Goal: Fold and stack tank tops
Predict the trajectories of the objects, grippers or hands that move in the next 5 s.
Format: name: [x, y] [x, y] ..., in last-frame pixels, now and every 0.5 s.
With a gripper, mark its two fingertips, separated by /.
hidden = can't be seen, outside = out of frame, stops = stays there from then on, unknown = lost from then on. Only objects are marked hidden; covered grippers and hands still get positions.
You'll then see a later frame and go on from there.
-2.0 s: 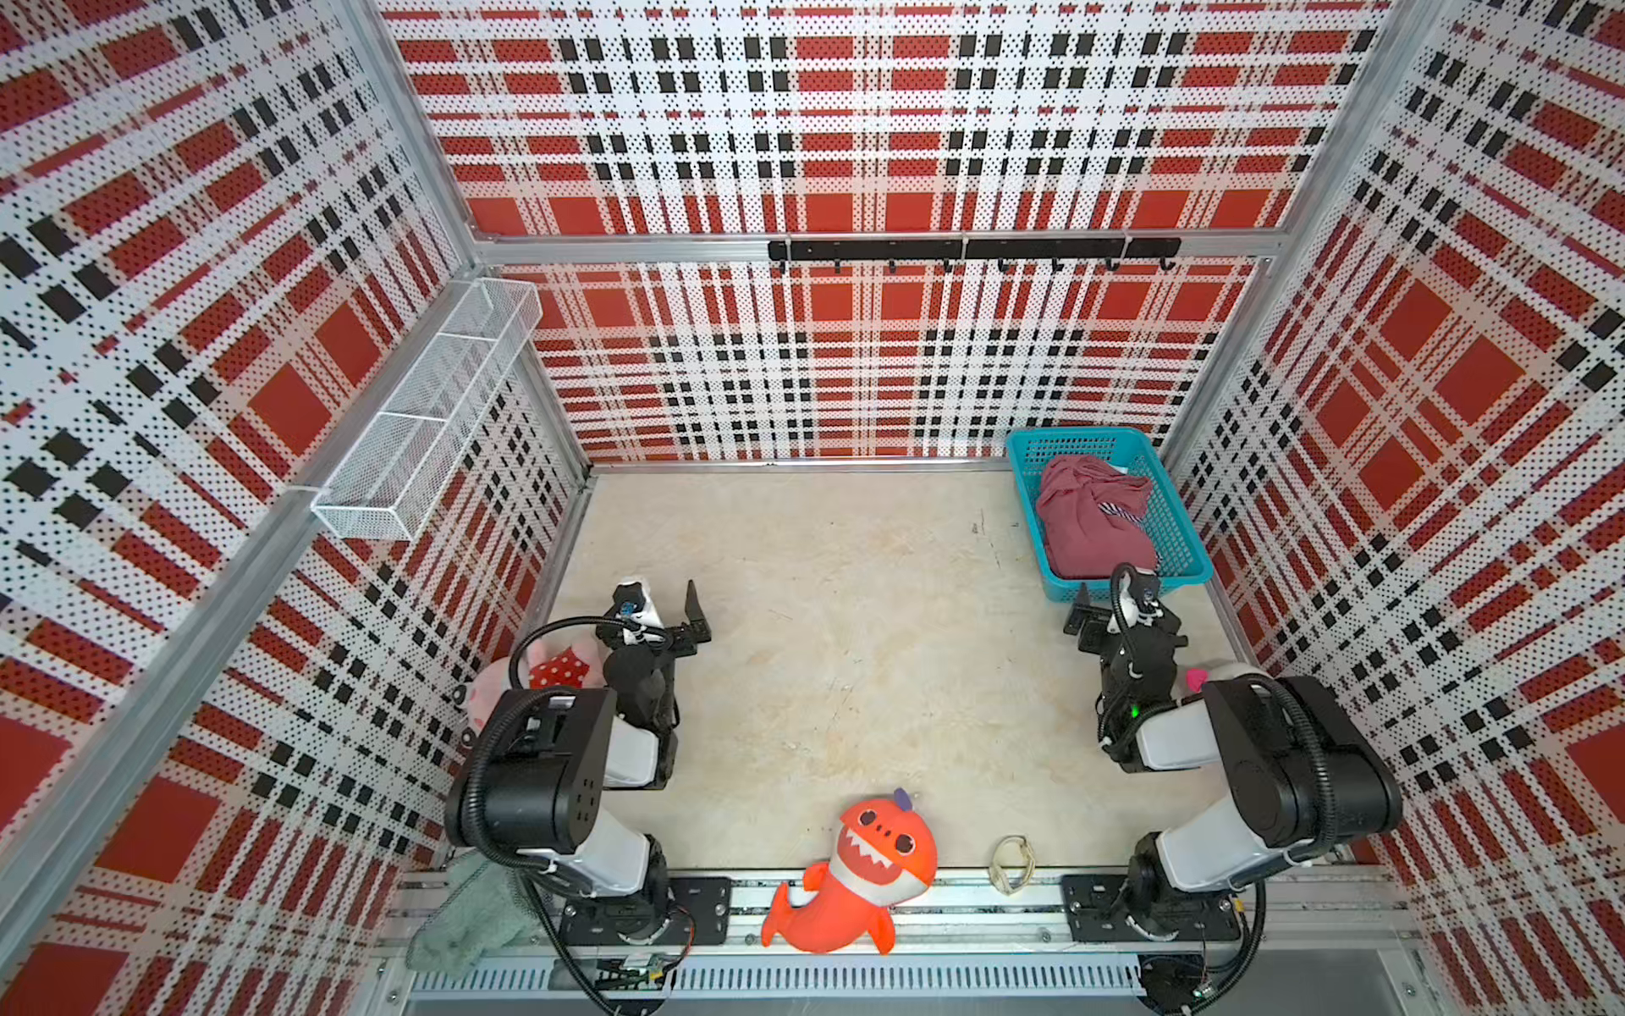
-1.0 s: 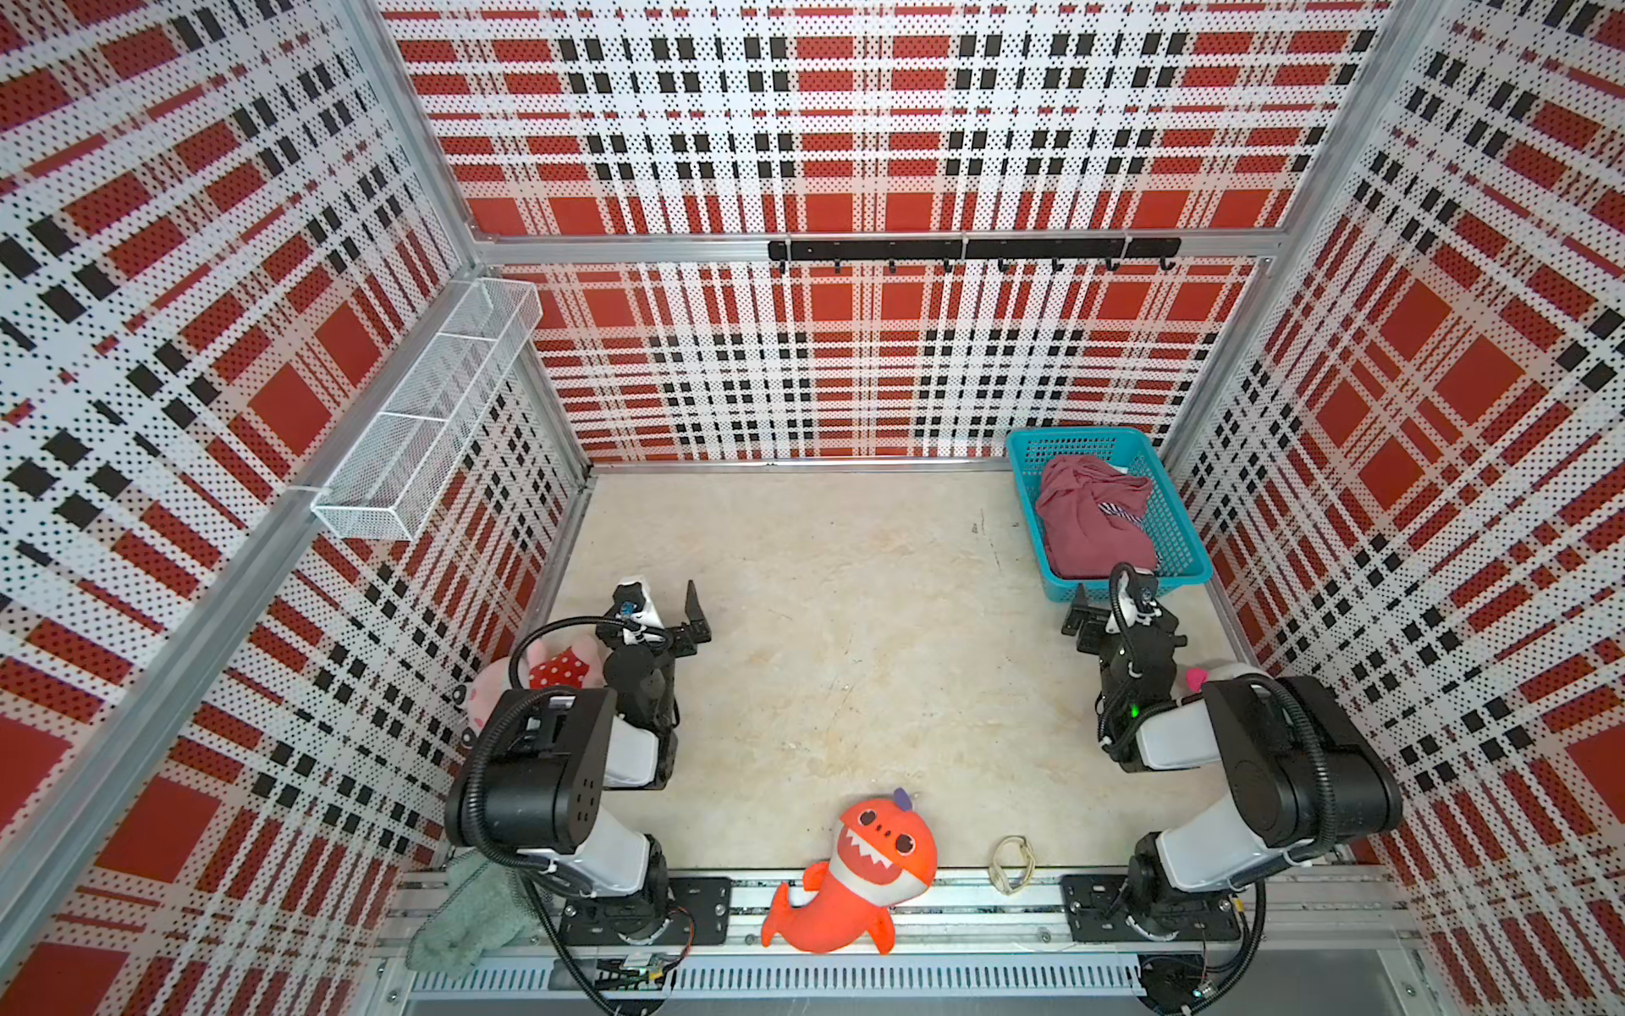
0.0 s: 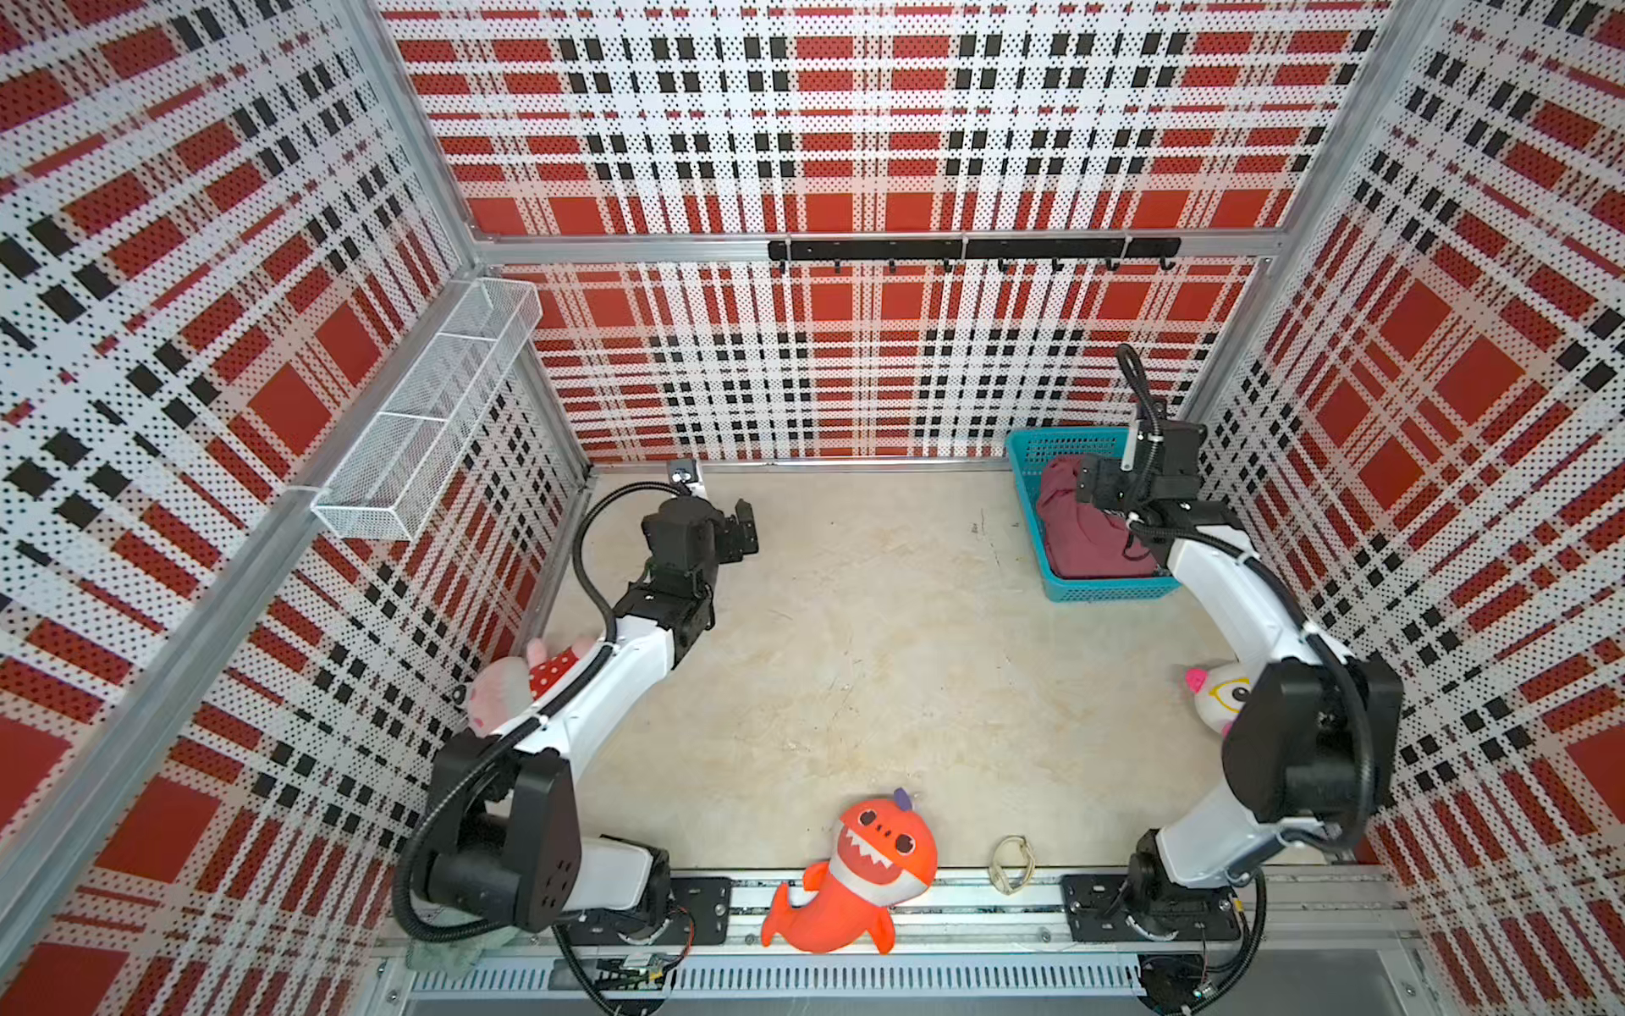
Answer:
dusty pink tank top: [1094, 516] [1094, 516] [1089, 509] [1023, 510] [866, 521] [818, 535] [843, 550] [868, 565] stops
left gripper: [714, 503]/[747, 500] [711, 516]/[734, 505] [711, 517]/[734, 507] [710, 518]/[732, 508] [707, 516]/[726, 508] [718, 537]/[735, 532] [738, 573]/[755, 573] [759, 608]/[774, 614] [764, 613]/[779, 621] [761, 597]/[774, 607] [755, 578]/[766, 586]
right gripper: [1079, 475]/[1107, 472] [1054, 511]/[1077, 511] [1078, 476]/[1091, 476] [1046, 451]/[1053, 450] [930, 441]/[937, 437] [884, 474]/[892, 468] [885, 537]/[894, 528] [886, 600]/[896, 588] [886, 632]/[896, 619] [886, 644]/[896, 631] [878, 632]/[888, 619]

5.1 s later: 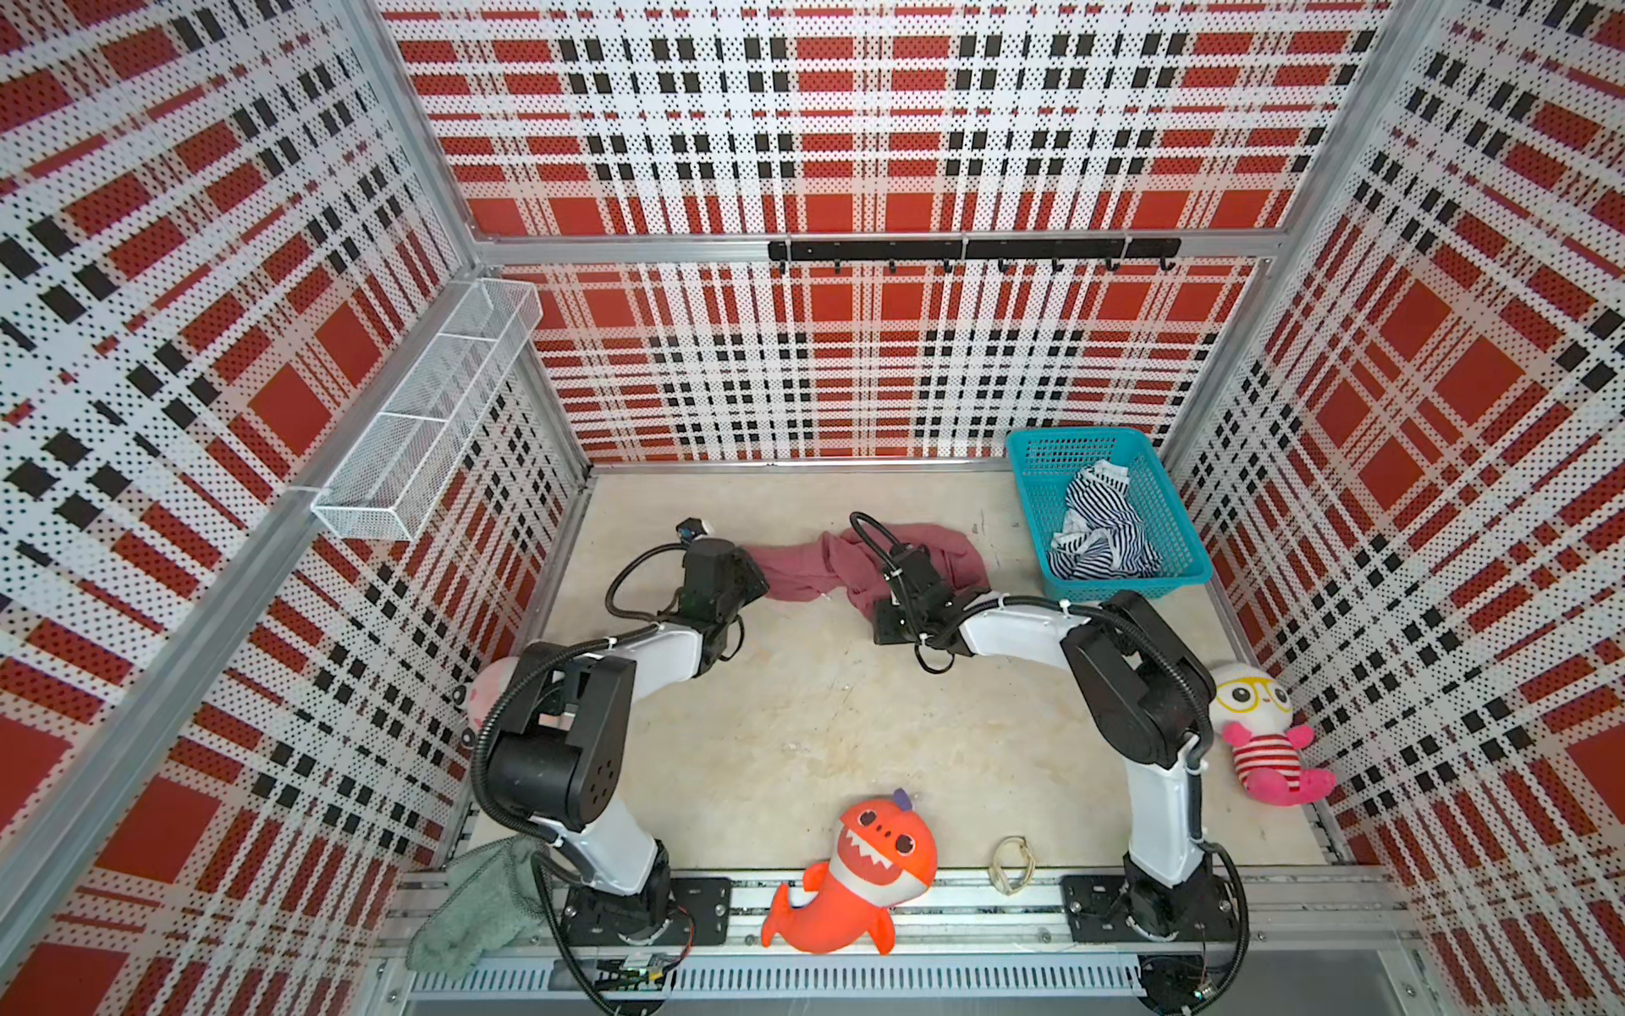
dusty pink tank top: [871, 566] [849, 596] [834, 614] [839, 611] [834, 608] [829, 597] [821, 614] [820, 617] [845, 617] [873, 638] [871, 638]
left gripper: [754, 574]/[764, 582] [733, 505]/[745, 509] [755, 525]/[775, 524] [791, 591]/[810, 594] [847, 674]/[861, 683] [801, 640]/[812, 648] [750, 621]/[762, 628] [744, 618]/[757, 625] [780, 622]/[797, 627] [829, 638]/[845, 644] [812, 665]/[828, 676]
right gripper: [876, 627]/[886, 615] [894, 669]/[904, 656] [912, 642]/[922, 628] [941, 649]/[951, 634] [933, 654]/[943, 641] [948, 639]/[956, 622] [948, 635]/[958, 617] [912, 683]/[920, 670] [967, 660]/[972, 653] [985, 670]/[990, 663] [985, 668]/[990, 660]

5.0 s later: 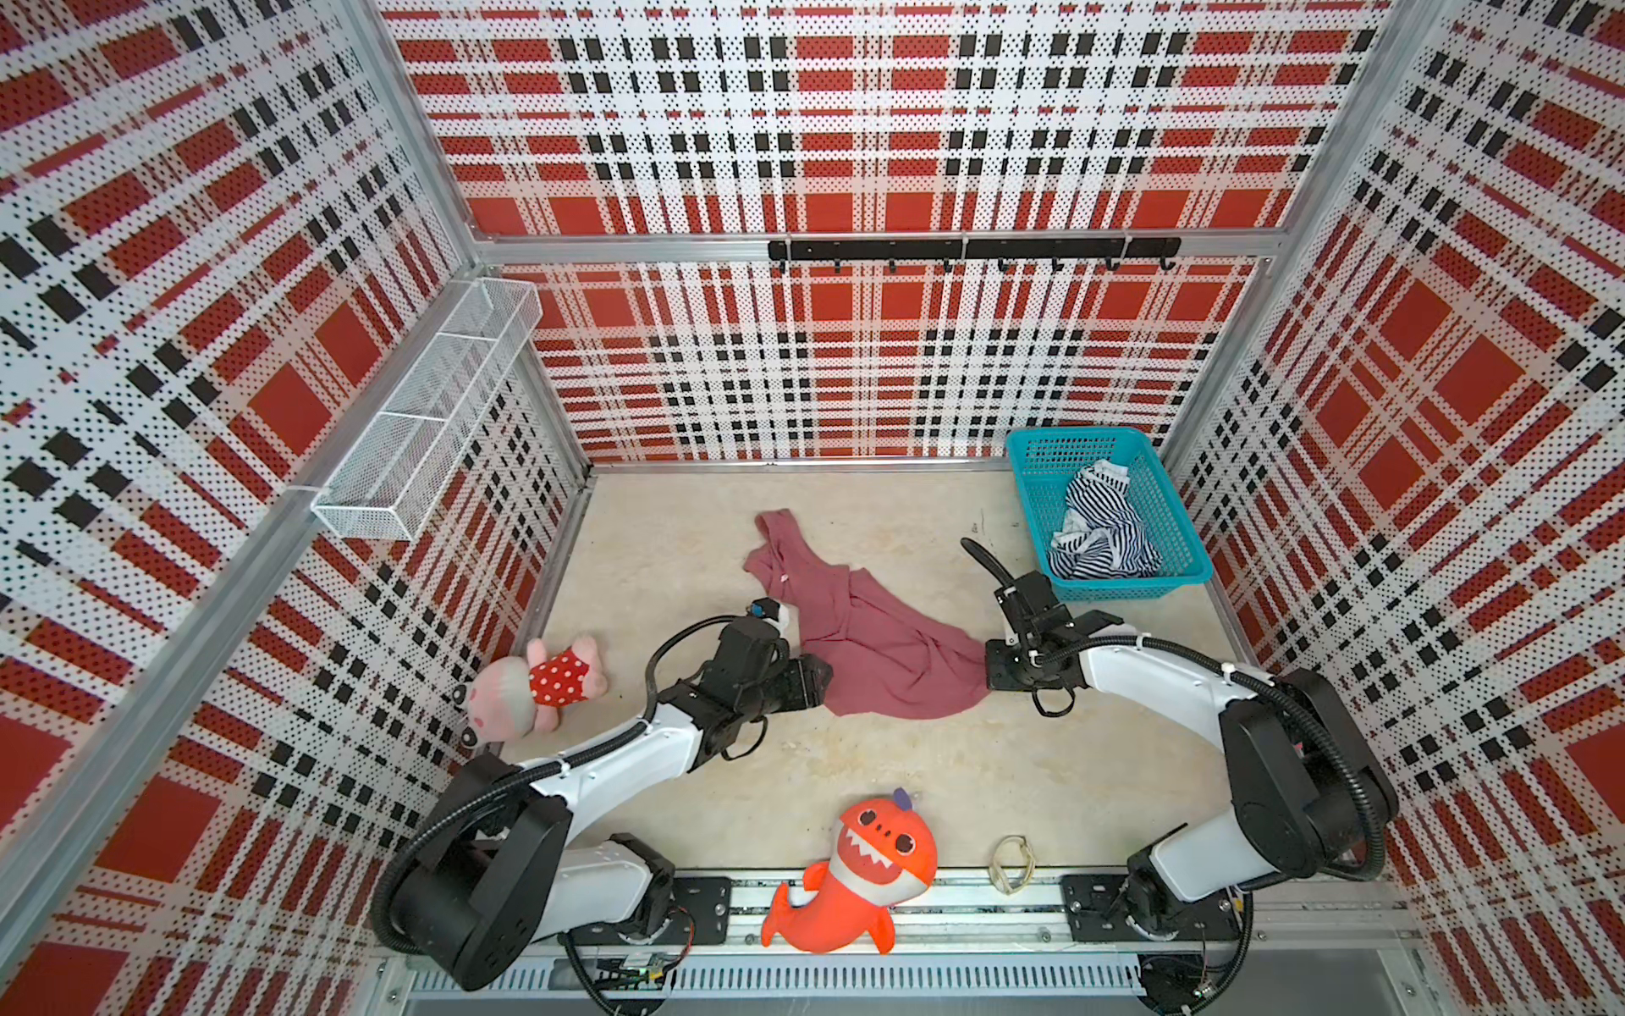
dusty pink tank top: [871, 638] [878, 638] [876, 638] [878, 638] [878, 638] [877, 637] [872, 617] [857, 560] [839, 531] [845, 542] [854, 435]
left gripper: [812, 665]/[828, 676] [823, 660]/[838, 671] [823, 660]/[838, 671] [790, 643]/[807, 660] [792, 676]/[807, 689] [808, 669]/[821, 680] [795, 622]/[802, 629] [727, 494]/[735, 502] [674, 408]/[681, 416] [701, 408]/[708, 416] [712, 337]/[720, 345]
right gripper: [985, 668]/[990, 660] [1000, 658]/[1011, 643] [998, 676]/[1006, 665] [1006, 671]/[1011, 663] [1006, 671]/[1011, 663] [1000, 665]/[1005, 658] [994, 631]/[999, 623] [1017, 546]/[1023, 539] [1031, 481]/[1039, 473] [1003, 452]/[1011, 444] [1001, 395]/[1008, 387]

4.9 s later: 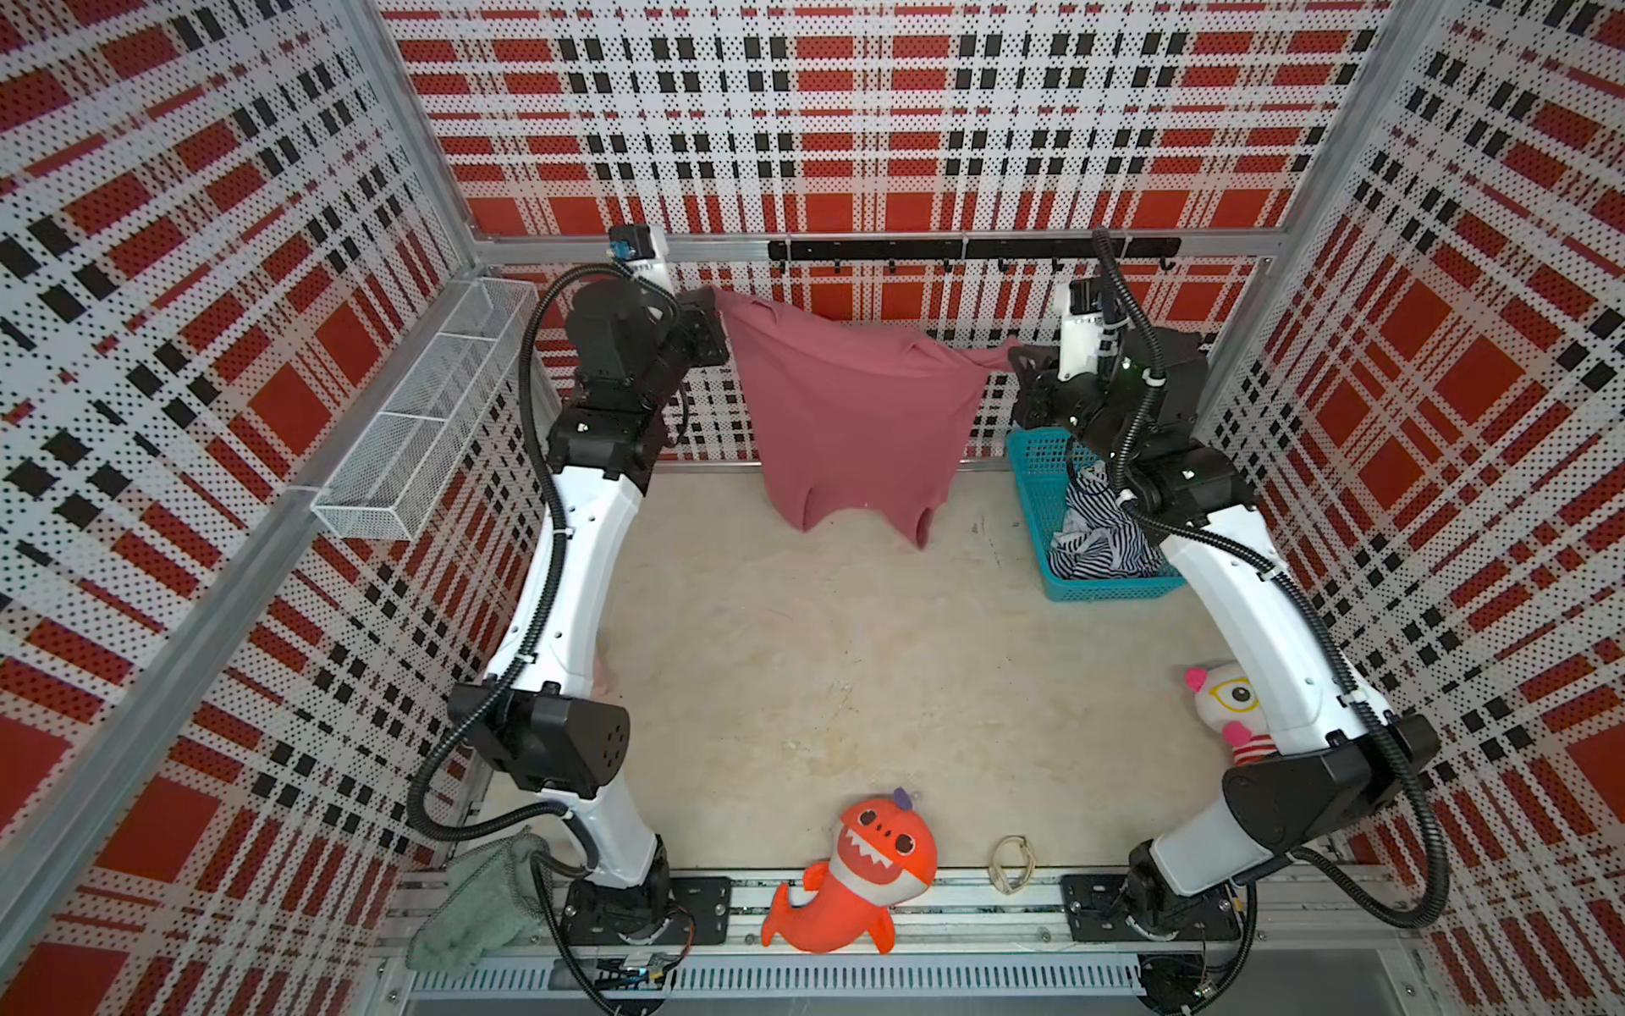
dusty pink tank top: [853, 414] [859, 521] [862, 597] [863, 620] [863, 620] [861, 621] [838, 636] [834, 650] [818, 653] [818, 643] [835, 617]
left gripper: [711, 292]/[719, 300] [718, 517]/[726, 525] [720, 634]/[735, 645] [750, 603]/[769, 615] [802, 527]/[817, 537] [828, 550]/[840, 560] [762, 606]/[772, 616] [764, 626]/[774, 636] [762, 561]/[772, 574] [754, 541]/[764, 554] [749, 549]/[759, 561]
right gripper: [1006, 358]/[1013, 351] [982, 541]/[989, 534] [979, 671]/[991, 656] [970, 696]/[983, 678] [949, 676]/[959, 664] [937, 679]/[945, 669] [938, 615]/[946, 605] [949, 563]/[959, 548] [909, 668]/[917, 658] [924, 671]/[932, 660] [945, 594]/[952, 584]

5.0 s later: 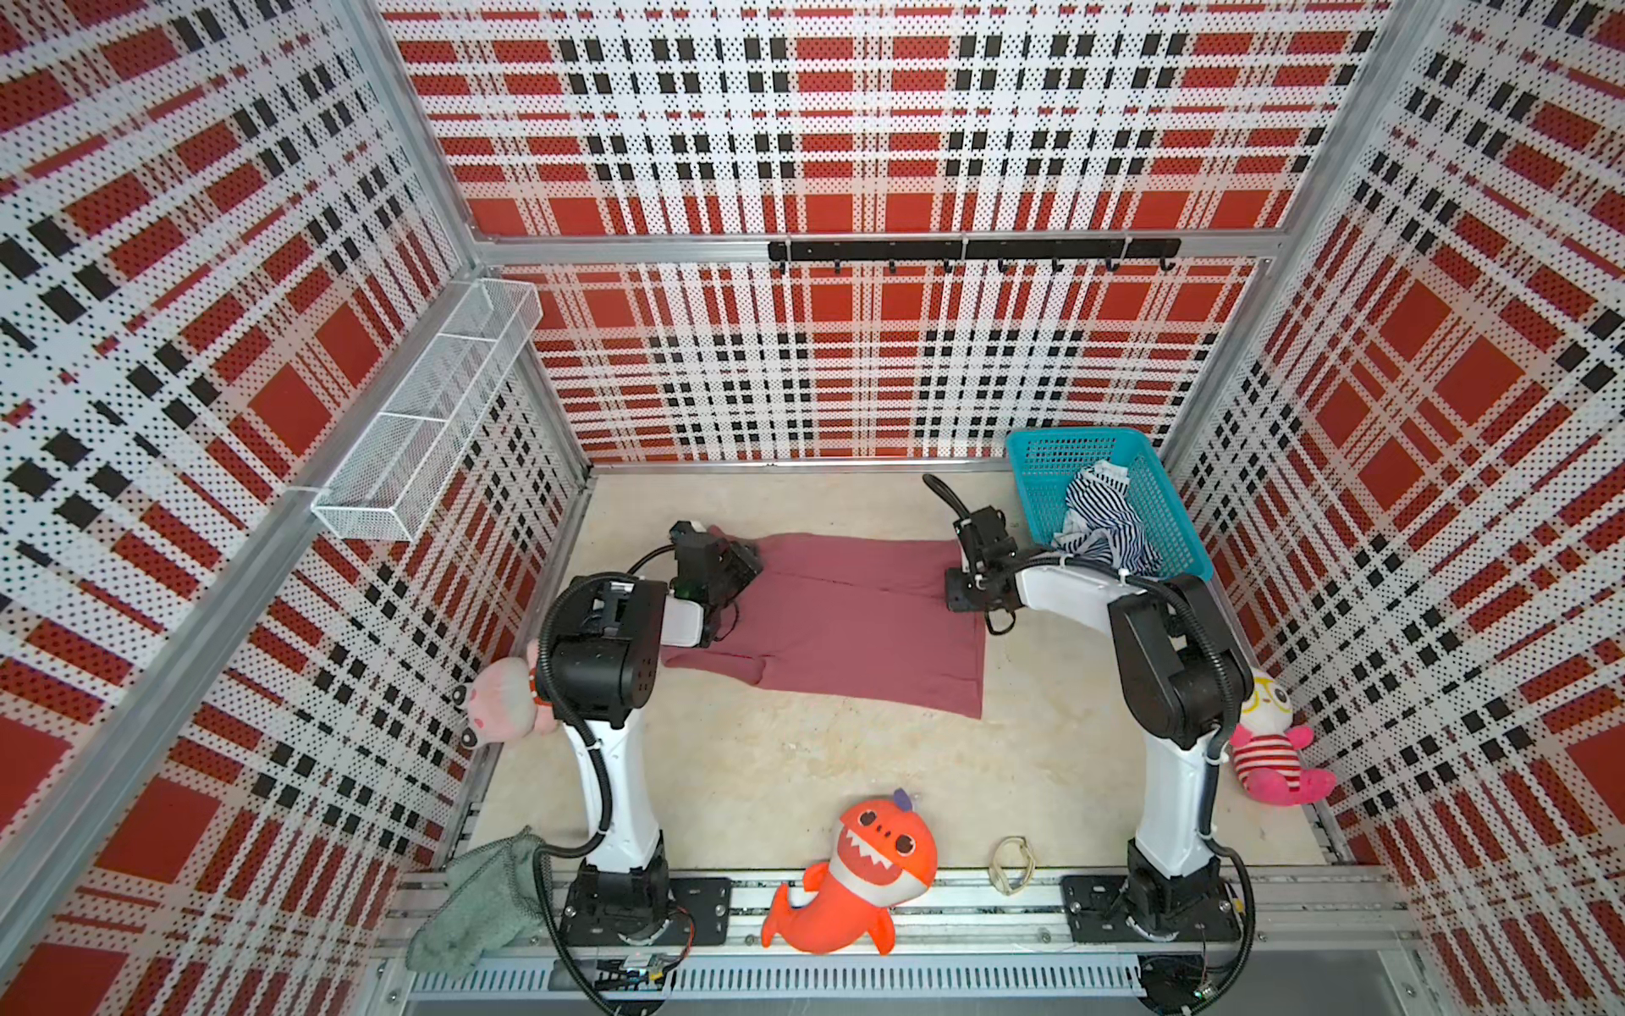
left gripper: [749, 549]/[759, 561] [747, 549]/[757, 561] [734, 551]/[744, 564] [729, 508]/[749, 531] [734, 573]/[751, 592] [755, 652]/[768, 666] [756, 690]/[767, 701] [751, 717]/[761, 725] [748, 715]/[759, 723] [747, 666]/[757, 674] [748, 648]/[758, 656]
right gripper: [945, 594]/[952, 584] [939, 632]/[950, 620] [952, 668]/[960, 658] [965, 663]/[975, 648] [971, 688]/[980, 673] [966, 695]/[974, 684] [972, 706]/[977, 698] [989, 734]/[994, 726] [996, 738]/[1001, 731] [986, 695]/[991, 687] [979, 657]/[984, 649]

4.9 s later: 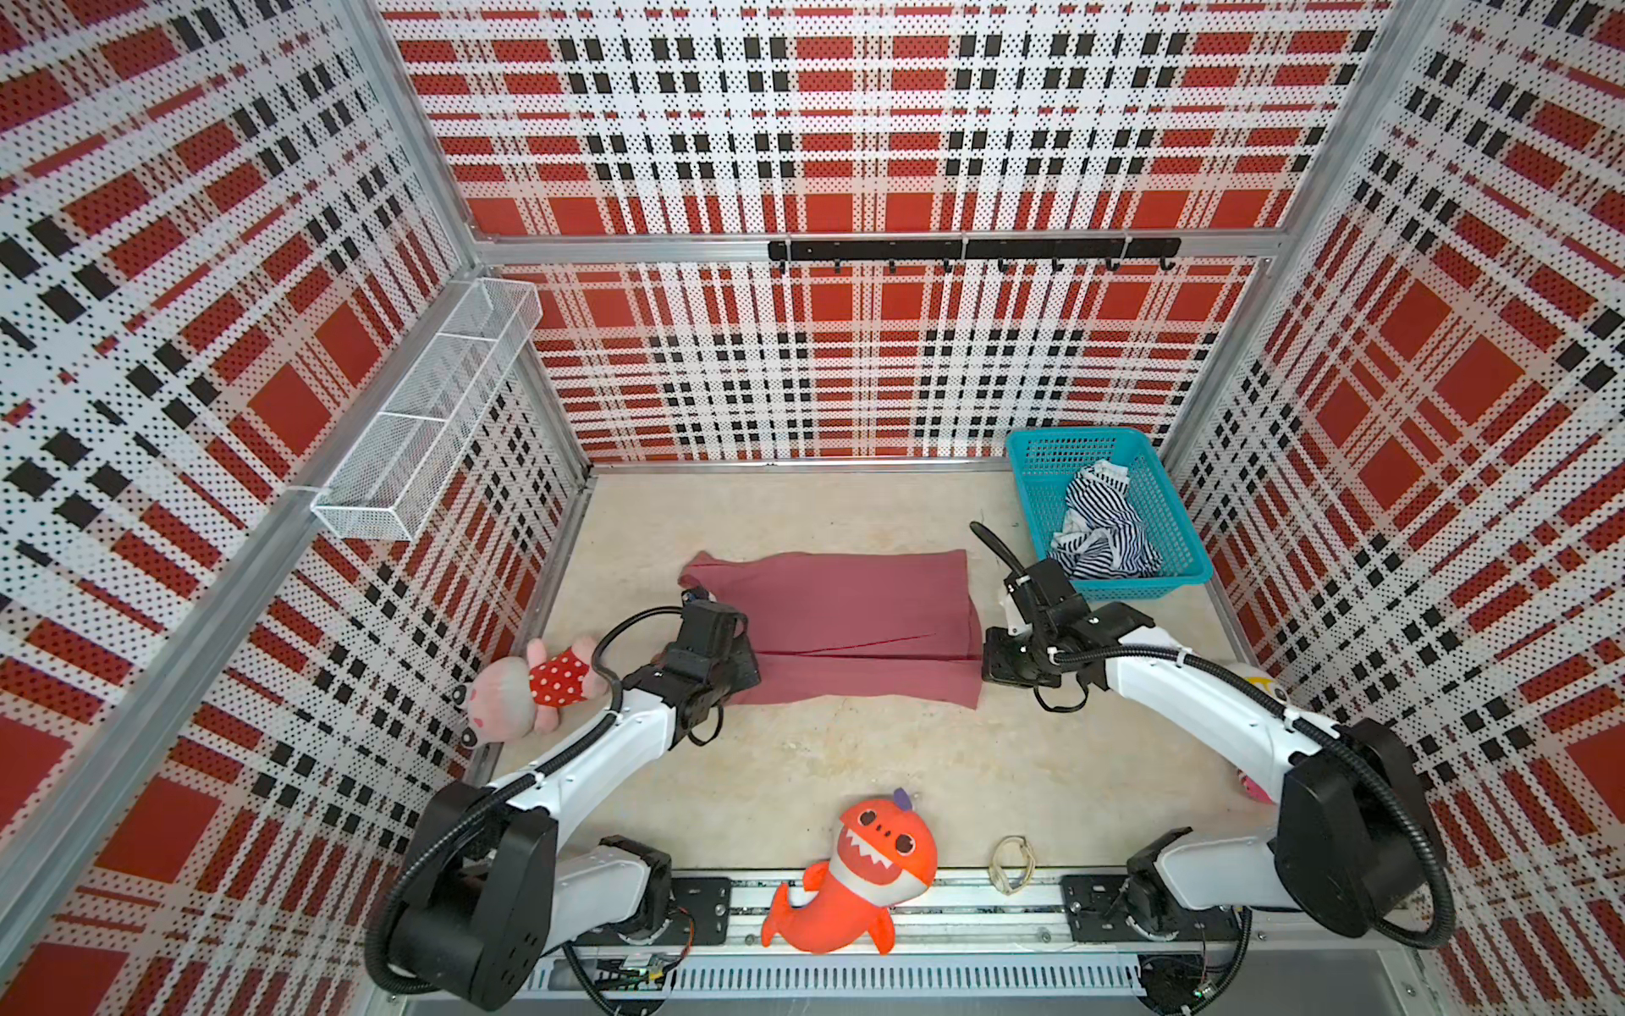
left gripper: [747, 650]/[757, 658] [753, 641]/[763, 648] [754, 611]/[768, 620] [778, 654]/[792, 662] [759, 661]/[770, 669] [761, 664]/[771, 671] [774, 616]/[786, 624] [804, 545]/[820, 554] [799, 559]/[813, 567] [776, 555]/[790, 564] [804, 544]/[819, 553]
right gripper: [980, 660]/[985, 653] [975, 641]/[982, 634] [971, 625]/[980, 615] [947, 665]/[956, 653] [958, 675]/[966, 665] [975, 674]/[983, 664] [980, 633]/[989, 622] [968, 571]/[979, 559] [959, 568]/[969, 559] stops

